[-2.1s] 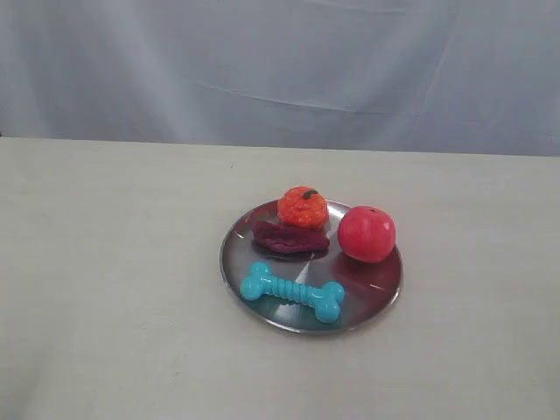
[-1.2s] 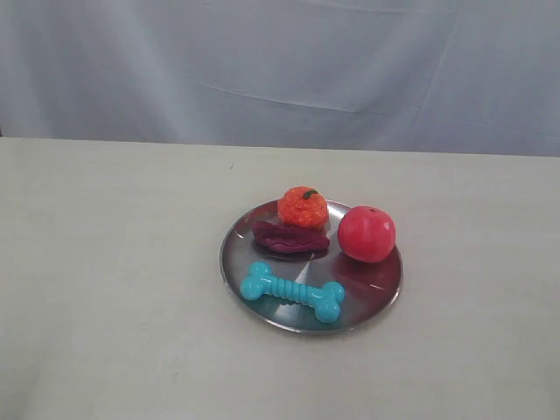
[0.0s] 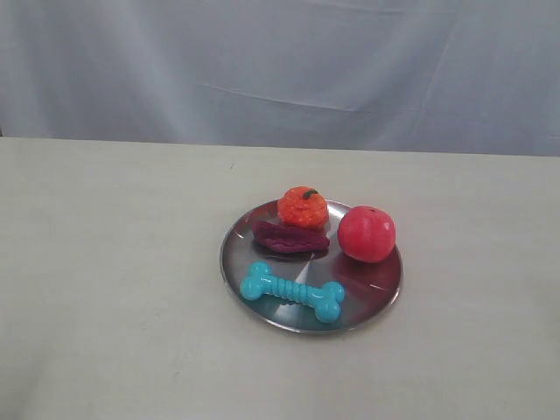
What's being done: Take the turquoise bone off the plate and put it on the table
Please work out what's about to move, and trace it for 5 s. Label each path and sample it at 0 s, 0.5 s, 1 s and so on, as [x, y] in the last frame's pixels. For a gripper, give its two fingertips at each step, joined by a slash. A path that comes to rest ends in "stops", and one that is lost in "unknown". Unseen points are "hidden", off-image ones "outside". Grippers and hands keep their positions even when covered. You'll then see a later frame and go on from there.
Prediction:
robot's right gripper: outside outside [448, 159]/[448, 159] [329, 206]/[329, 206] [305, 262]/[305, 262] [302, 263]/[306, 257] [292, 275]/[314, 243] [290, 284]/[311, 253] [287, 300]/[308, 270] [285, 306]/[306, 276] [283, 308]/[304, 278]

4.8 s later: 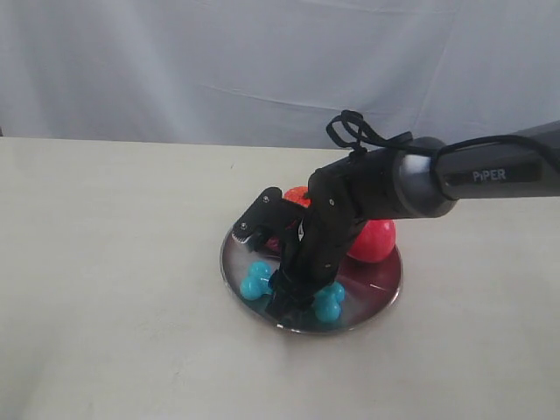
turquoise toy bone: [292, 291] [292, 291] [294, 279] [309, 219] [377, 217] [466, 236] [473, 263] [452, 280] [458, 291] [461, 294] [462, 298]
red apple: [367, 234] [368, 235] [372, 239] stops
robot's right gripper: [283, 308]/[304, 278] [283, 306]/[302, 281] [285, 298]/[298, 281] [287, 220]/[305, 204] [411, 189]/[439, 175] [508, 231]/[540, 228] [461, 264]/[488, 263] [443, 280]/[467, 280] [447, 289]/[471, 290] [448, 291]/[472, 291] [451, 299]/[475, 299]

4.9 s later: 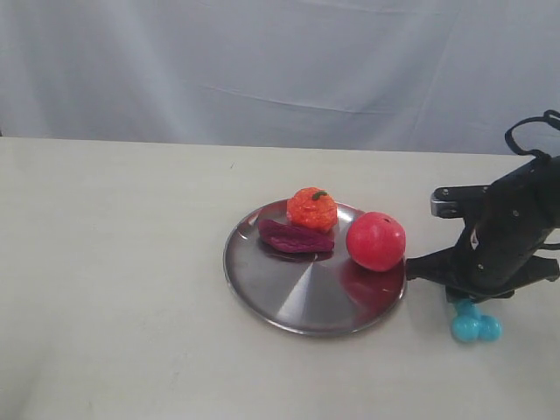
robot's right gripper: [451, 295]/[475, 295] [451, 301]/[475, 301] [434, 286]/[490, 287] [491, 241]/outside outside outside outside outside outside outside outside

